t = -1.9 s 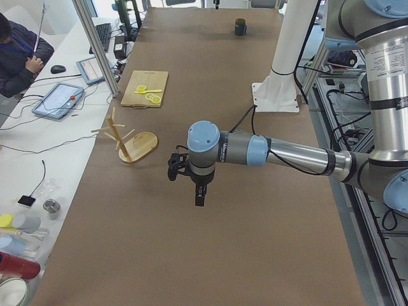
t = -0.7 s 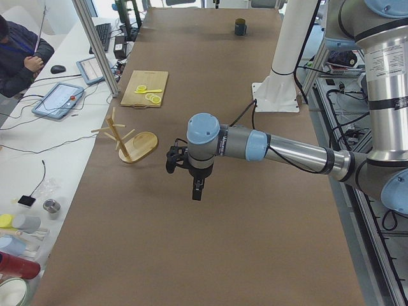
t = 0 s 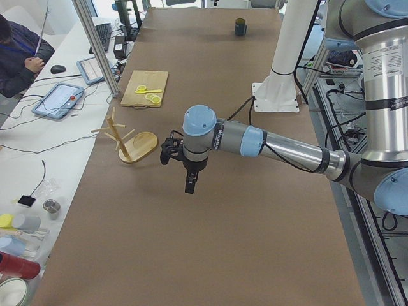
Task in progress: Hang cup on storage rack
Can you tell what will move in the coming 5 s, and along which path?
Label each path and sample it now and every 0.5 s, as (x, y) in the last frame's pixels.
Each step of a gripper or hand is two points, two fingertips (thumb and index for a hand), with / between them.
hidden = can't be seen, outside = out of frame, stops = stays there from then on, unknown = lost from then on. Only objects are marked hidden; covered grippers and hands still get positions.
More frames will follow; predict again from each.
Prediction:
robot's left gripper: (190, 191)/(195, 170) (174, 186)/(184, 166) (172, 184)/(183, 164) stops
robot's right gripper: (215, 7)/(212, 1) (219, 7)/(216, 3) (230, 9)/(227, 4) (236, 11)/(233, 6) (236, 14)/(231, 9) (237, 17)/(231, 13) (239, 19)/(233, 14) (239, 21)/(233, 16) (239, 22)/(234, 18) (239, 22)/(234, 19) (238, 23)/(236, 21)

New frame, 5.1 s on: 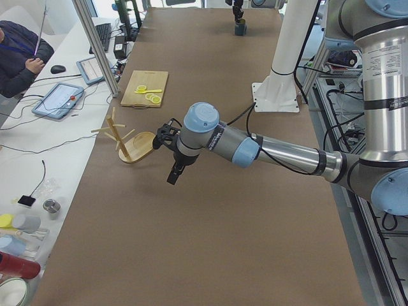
dark teal mug with yellow interior: (240, 27) (240, 27) (239, 28) (238, 28) (233, 27) (224, 25) (214, 23) (205, 24) (196, 26) (193, 40) (195, 59)
hand on the right: (40, 60)/(44, 65) (39, 60)/(43, 65) (38, 60)/(43, 65) (38, 60)/(42, 66) (37, 60)/(42, 67) (36, 59)/(41, 68) (35, 58)/(40, 69) (34, 57)/(40, 66) (33, 55)/(41, 64) (39, 54)/(46, 61) (42, 54)/(49, 59)
robot's right gripper: (238, 24)/(236, 21) (237, 24)/(236, 23) (237, 24)/(236, 23) (236, 24)/(236, 23) (233, 24)/(233, 24) (225, 22)/(225, 22) (213, 19)/(213, 19) (203, 14)/(203, 14) (196, 18)/(196, 18) (193, 35)/(193, 35) (199, 53)/(200, 53)

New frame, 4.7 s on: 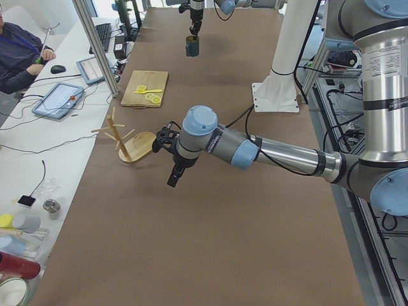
dark teal mug with yellow interior: (193, 47) (197, 66) (197, 79) (196, 88) (196, 92) (196, 93) (196, 93) hidden hidden hidden hidden
hand on the left: (40, 64)/(44, 66) (39, 62)/(44, 64) (40, 62)/(44, 64) (40, 63)/(45, 65) (41, 63)/(45, 65) (41, 63)/(45, 65) (41, 63)/(45, 65) (41, 63)/(45, 65) (41, 63)/(45, 65) (48, 58)/(53, 60) (64, 48)/(70, 49)
robot's left gripper: (172, 183)/(182, 164) (172, 184)/(182, 165) (172, 185)/(182, 166) (172, 187)/(182, 168) (172, 187)/(182, 168) (172, 184)/(182, 164) (165, 169)/(178, 151) (161, 131)/(176, 118) (163, 114)/(178, 106) (168, 104)/(183, 98) (170, 105)/(184, 100)
robot's right gripper: (195, 41)/(195, 41) (200, 60)/(201, 60) (200, 78)/(200, 78) (200, 85)/(201, 85) (199, 87)/(202, 84) (194, 79)/(202, 73) (189, 58)/(196, 52) (183, 41)/(188, 34) (185, 24)/(186, 17) (194, 6)/outside outside

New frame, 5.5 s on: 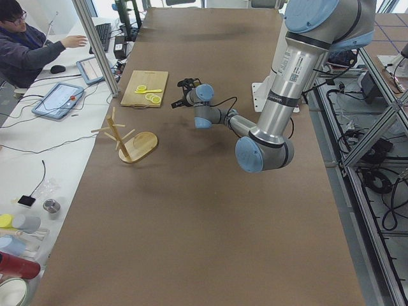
hand on the left: (80, 37)/(87, 38) (83, 41)/(89, 46) (85, 46)/(91, 54) (83, 34)/(88, 40) (76, 7)/(81, 6) (94, 12)/(103, 14) (97, 9)/(106, 12) (95, 2)/(101, 4) (76, 26)/(79, 29) (53, 55)/(54, 59) (31, 83)/(29, 89)
robot's left gripper: (175, 106)/(187, 102) (183, 106)/(195, 101) (184, 105)/(196, 99) (184, 104)/(195, 99) (185, 106)/(194, 101) (185, 104)/(192, 100) (186, 103)/(193, 100) (187, 102)/(192, 99) stops

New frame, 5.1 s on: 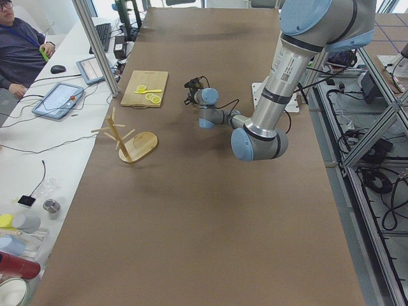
dark teal mug with yellow interior: (196, 91) (196, 84) (193, 74) (188, 66) (177, 63) (166, 60) (147, 70) (131, 80) (125, 84) (119, 88) (118, 93)
robot's left gripper: (189, 99)/(190, 98) (189, 94)/(190, 93) (190, 85)/(190, 84) (191, 77)/(191, 76) (191, 71)/(191, 70) (175, 67)/(175, 66) (155, 77)/(154, 76) (138, 83)/(137, 83) (129, 86)/(128, 85) (131, 92)/(130, 92) (133, 99)/(133, 99)

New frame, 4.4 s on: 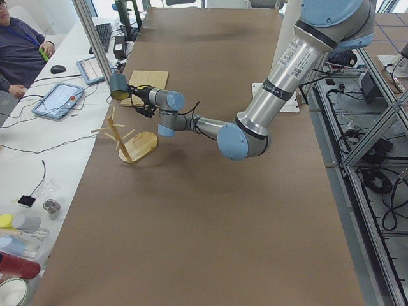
dark teal mug with yellow interior: (119, 87) (118, 92) (118, 98) (117, 103) (115, 107) (115, 109) (115, 109) stops
hand on the left: (27, 89)/(24, 95) outside outside outside (47, 29)/(55, 36) (54, 22)/(62, 28) (68, 10)/(73, 14) outside outside outside (86, 27)/(94, 32)
robot's left gripper: (129, 91)/(129, 91) (133, 98)/(133, 97) (131, 103)/(131, 103) (128, 108)/(127, 107) (126, 112)/(125, 112) (126, 114)/(125, 114) (126, 115)/(125, 114) stops

